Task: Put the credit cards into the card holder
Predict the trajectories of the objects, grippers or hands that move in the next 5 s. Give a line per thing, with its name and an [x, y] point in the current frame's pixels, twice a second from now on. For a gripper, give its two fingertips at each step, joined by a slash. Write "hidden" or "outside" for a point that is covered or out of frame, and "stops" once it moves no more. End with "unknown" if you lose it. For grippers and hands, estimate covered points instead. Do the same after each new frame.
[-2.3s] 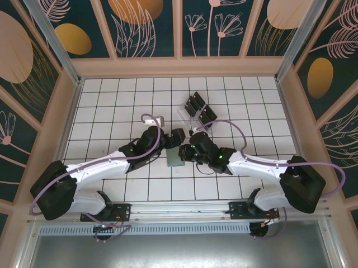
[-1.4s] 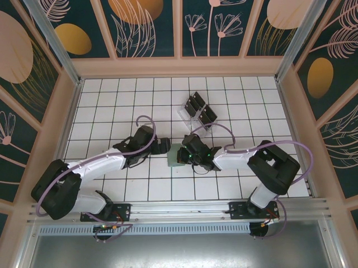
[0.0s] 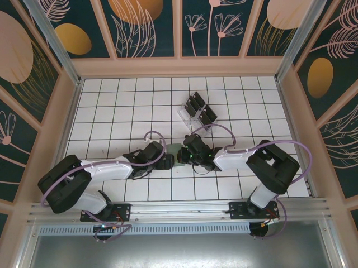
robot's right gripper: [179, 155]/[179, 155] [182, 144]/[182, 144] [188, 146]/[192, 147] stops

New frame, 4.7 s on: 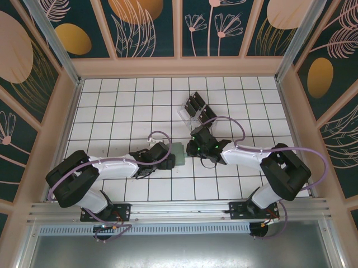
robot's right gripper: [189, 148]/[191, 148] [189, 148]/[191, 148] [189, 149]/[191, 149] [190, 149]/[192, 149] [191, 149]/[191, 149] [186, 149]/[186, 149] [181, 149]/[181, 149] stops

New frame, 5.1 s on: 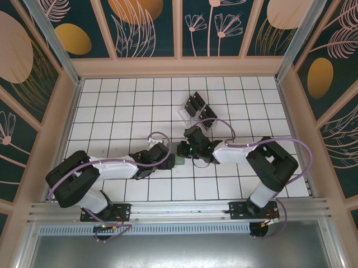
robot's left gripper: [152, 157]/[170, 158] [152, 157]/[170, 158] [152, 157]/[170, 158] [152, 157]/[170, 158] [152, 157]/[170, 158] [152, 157]/[170, 158] [152, 157]/[170, 158] [152, 157]/[170, 158] [148, 150]/[167, 150] [144, 142]/[163, 140] [145, 145]/[164, 144]

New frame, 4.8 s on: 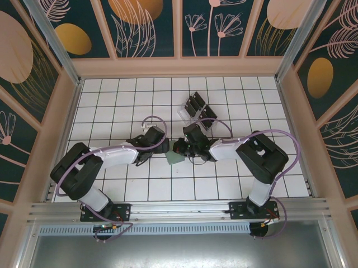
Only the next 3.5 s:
robot's left gripper: [145, 143]/[164, 142] [145, 145]/[164, 144] [145, 145]/[163, 144] [146, 138]/[165, 137] [120, 103]/[141, 99] [91, 123]/[111, 117] [95, 127]/[115, 123] [97, 122]/[117, 120]
robot's right gripper: [174, 148]/[174, 148] [172, 148]/[172, 148] [170, 147]/[173, 147] [174, 123]/[183, 125] [241, 102]/[259, 112] [260, 115]/[277, 126] [250, 122]/[268, 129] [246, 120]/[265, 125]

